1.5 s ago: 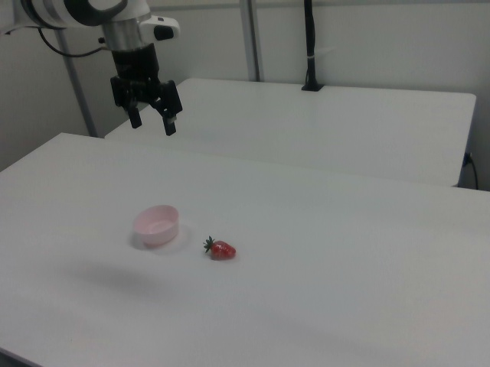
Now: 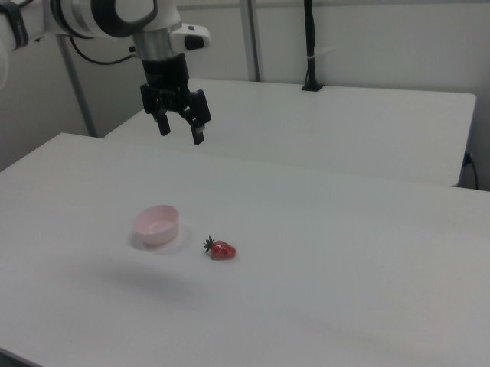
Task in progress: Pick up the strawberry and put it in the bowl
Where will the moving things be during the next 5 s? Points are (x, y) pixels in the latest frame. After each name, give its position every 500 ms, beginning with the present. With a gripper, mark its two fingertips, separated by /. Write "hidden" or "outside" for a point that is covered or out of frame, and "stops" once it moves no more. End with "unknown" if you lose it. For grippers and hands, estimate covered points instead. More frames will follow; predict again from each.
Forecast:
red strawberry: (220, 249) (220, 249) (220, 249) (220, 249) (220, 249) (220, 249) (220, 249) (220, 249) (220, 249) (216, 227) (209, 196)
gripper: (199, 142)/(168, 134) (205, 150)/(175, 142) (207, 151)/(177, 143) (207, 150)/(177, 143) (225, 166)/(196, 159) (246, 211)/(225, 196) (231, 229)/(220, 211) (228, 250)/(220, 234) (225, 257)/(218, 244) (224, 254)/(219, 246) (217, 206)/(211, 197)

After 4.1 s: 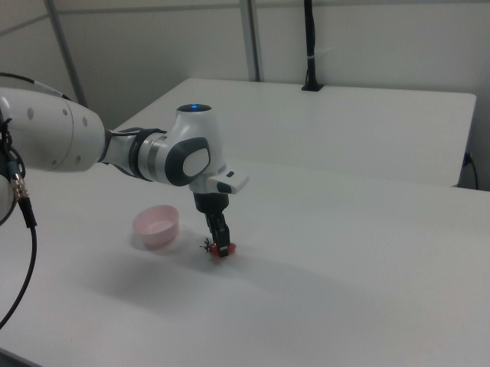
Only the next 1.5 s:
red strawberry: (220, 248) (214, 218) (202, 194) (170, 198)
gripper: (224, 255)/(219, 246) (226, 248)/(221, 239) (205, 192)/(199, 184) (163, 194)/(156, 188)

